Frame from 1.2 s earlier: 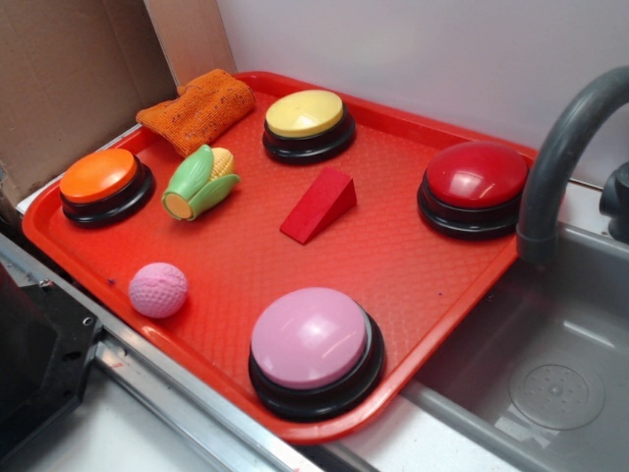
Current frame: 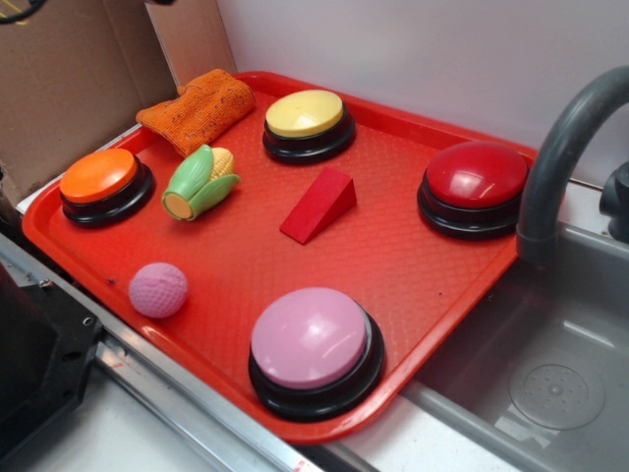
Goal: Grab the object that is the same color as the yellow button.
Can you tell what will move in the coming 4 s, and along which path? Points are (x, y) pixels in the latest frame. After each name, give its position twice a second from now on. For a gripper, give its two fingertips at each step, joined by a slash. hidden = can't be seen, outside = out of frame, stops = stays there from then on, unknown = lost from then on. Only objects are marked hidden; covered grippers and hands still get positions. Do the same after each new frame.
toy corn with green husk: (200, 183) (200, 183) (200, 183) (200, 183) (194, 183) (188, 183) (187, 185) (178, 168) (169, 151)
robot's right gripper: outside/(158, 6) (124, 60)/(185, 78) (125, 100)/(182, 116) (154, 140)/(207, 159) (161, 159)/(213, 178) (162, 166)/(213, 187) (167, 175)/(216, 199) (173, 183)/(218, 209) (162, 176)/(201, 195)

